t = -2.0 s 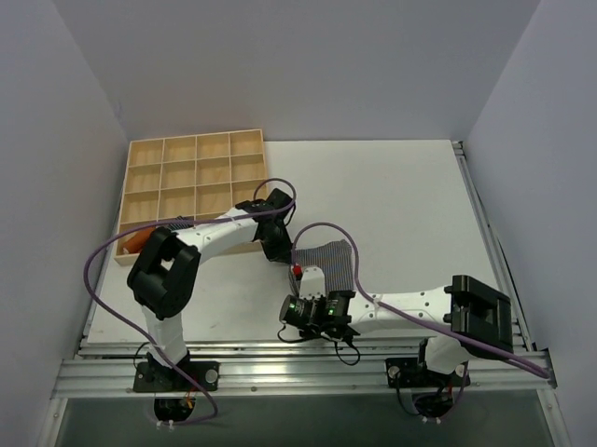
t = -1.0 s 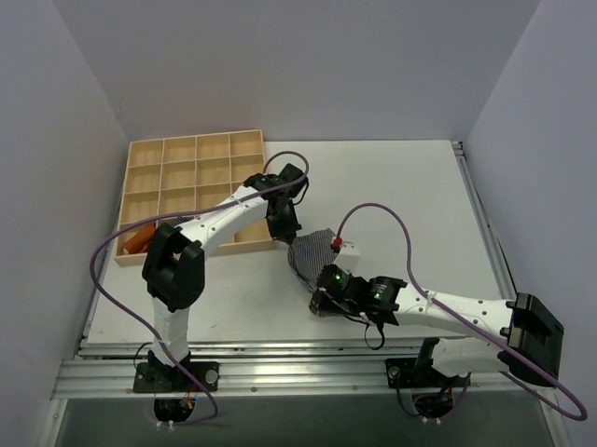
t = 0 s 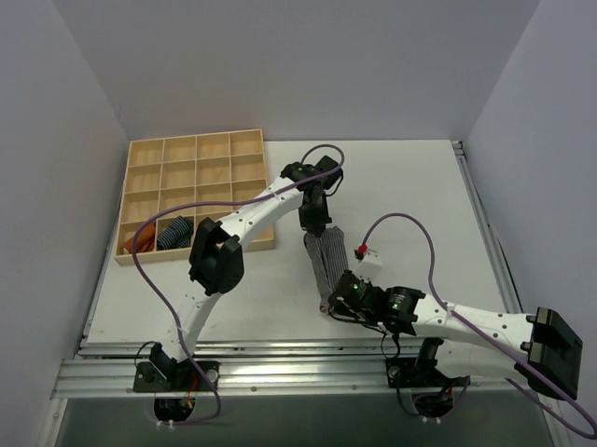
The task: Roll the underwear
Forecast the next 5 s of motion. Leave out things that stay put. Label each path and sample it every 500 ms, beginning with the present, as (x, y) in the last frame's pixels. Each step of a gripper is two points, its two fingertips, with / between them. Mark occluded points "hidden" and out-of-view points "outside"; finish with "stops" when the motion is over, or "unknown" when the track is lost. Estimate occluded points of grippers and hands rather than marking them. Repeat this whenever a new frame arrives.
grey striped underwear: (328, 266) (325, 265) (287, 267) (301, 262) (310, 258) (314, 251) (316, 247) (317, 248) (318, 250) stops
left gripper: (316, 237)/(320, 236) (305, 243)/(309, 242) (260, 249)/(264, 248) (289, 236)/(293, 235) (302, 231)/(306, 230) (303, 224)/(307, 223) (309, 215)/(315, 214) (324, 226)/(331, 227) (332, 250)/(338, 250) stops
right gripper: (329, 305)/(333, 307) (321, 303)/(325, 305) (283, 307)/(287, 310) (309, 297)/(313, 300) (328, 287)/(332, 290) (331, 279)/(335, 282) (332, 276)/(336, 278) (334, 275)/(338, 278) (339, 274)/(342, 276) (347, 272)/(351, 275) (353, 272)/(357, 274)

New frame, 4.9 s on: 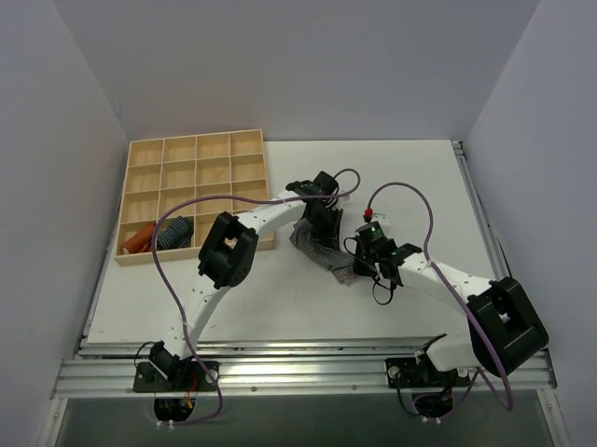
grey striped underwear: (323, 251) (316, 255) (314, 257) (313, 258) (315, 260) (315, 260) (315, 259) (315, 258) (313, 263) stops
left gripper: (333, 249)/(340, 250) (321, 239)/(329, 242) (335, 245)/(342, 247) (338, 261)/(344, 263) (335, 266)/(342, 268) (335, 267)/(341, 268) (332, 256)/(339, 258) (325, 234)/(335, 238) (289, 237)/(300, 238) (286, 234)/(299, 234) (297, 235)/(308, 234)
right gripper: (354, 271)/(357, 274) (348, 277)/(352, 280) (344, 280)/(348, 283) (343, 280)/(347, 283) (345, 278)/(349, 281) (346, 276)/(350, 278) (346, 277)/(350, 280) (348, 280)/(352, 283) (342, 288)/(345, 291) stops

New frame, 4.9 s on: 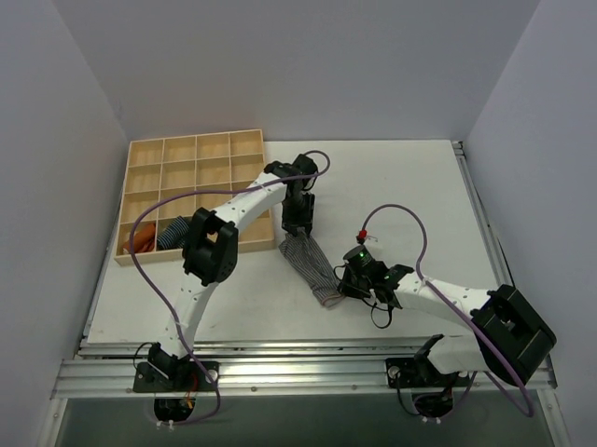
grey striped underwear: (312, 265) (314, 263) (316, 261) (321, 261) stops
left gripper: (295, 237)/(308, 236) (305, 230)/(310, 229) (305, 225)/(309, 224) (317, 221)/(321, 221) (291, 219)/(304, 220) (289, 231)/(301, 233) (293, 236)/(304, 239) (295, 243)/(301, 242) (293, 230)/(297, 228) (296, 222)/(303, 225) (304, 225)/(311, 228)

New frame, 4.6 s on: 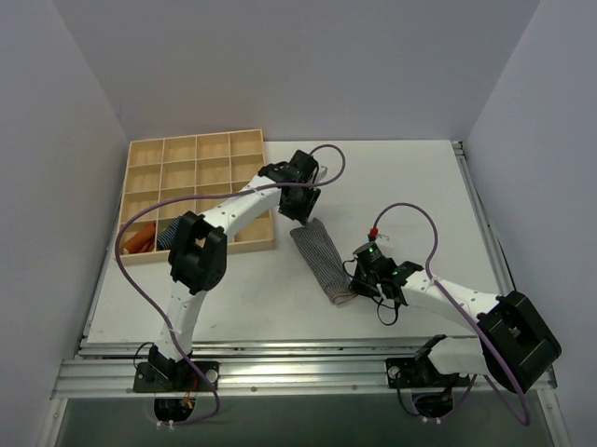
left gripper: (298, 221)/(305, 225) (306, 226)/(312, 229) (314, 232)/(319, 232) (316, 221)/(320, 220) (314, 213)/(321, 213) (298, 214)/(312, 215) (277, 232)/(293, 234) (268, 240)/(284, 241) (269, 240)/(285, 241) (274, 248)/(287, 249) (286, 269)/(297, 270)
right gripper: (350, 288)/(354, 291) (350, 288)/(354, 291) (350, 288)/(354, 291) (350, 288)/(354, 291) (346, 282)/(354, 285) (341, 270)/(352, 273) (339, 258)/(348, 260) (340, 251)/(352, 254) (339, 267)/(356, 272) (332, 292)/(349, 296) (324, 298)/(339, 303)

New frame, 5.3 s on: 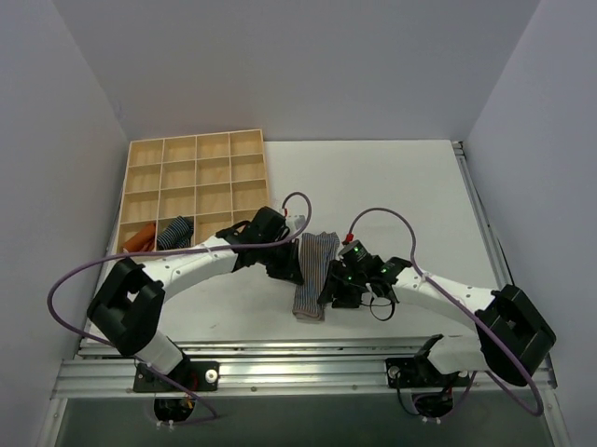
left gripper: (295, 283)/(303, 285) (301, 302)/(308, 303) (306, 314)/(314, 315) (312, 315)/(320, 315) (319, 315)/(327, 315) (325, 314)/(333, 312) (318, 306)/(328, 304) (291, 294)/(302, 292) (266, 284)/(278, 283) stops
right gripper: (318, 302)/(332, 307) (324, 283)/(338, 289) (330, 265)/(341, 270) (326, 253)/(333, 257) (324, 242)/(329, 246) (330, 231)/(335, 234) (339, 222)/(348, 226) (314, 261)/(324, 264) (291, 299)/(301, 301) stops

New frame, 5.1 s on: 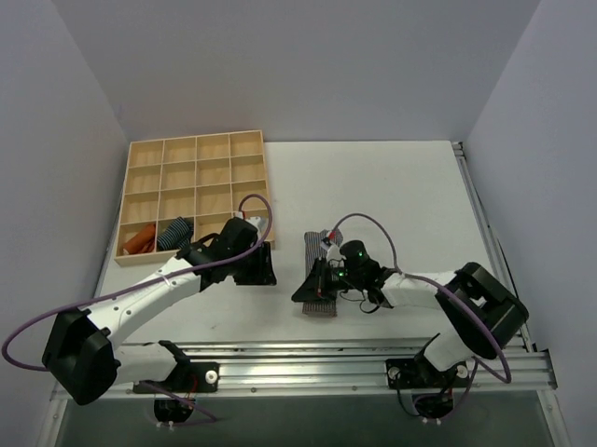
left gripper: (263, 285)/(276, 284) (278, 289)/(295, 288) (289, 296)/(304, 295) (288, 298)/(303, 297) (286, 303)/(300, 301) (292, 310)/(307, 304) (299, 313)/(312, 307) (297, 316)/(309, 309) (298, 315)/(310, 307) stops
right gripper: (291, 299)/(301, 302) (309, 277)/(326, 284) (324, 302)/(348, 312) (321, 304)/(341, 313) (323, 307)/(336, 313) (325, 308)/(333, 312) (323, 308)/(330, 312) (324, 308)/(331, 312) (326, 309)/(333, 313) (325, 309)/(331, 313) (323, 305)/(328, 310)

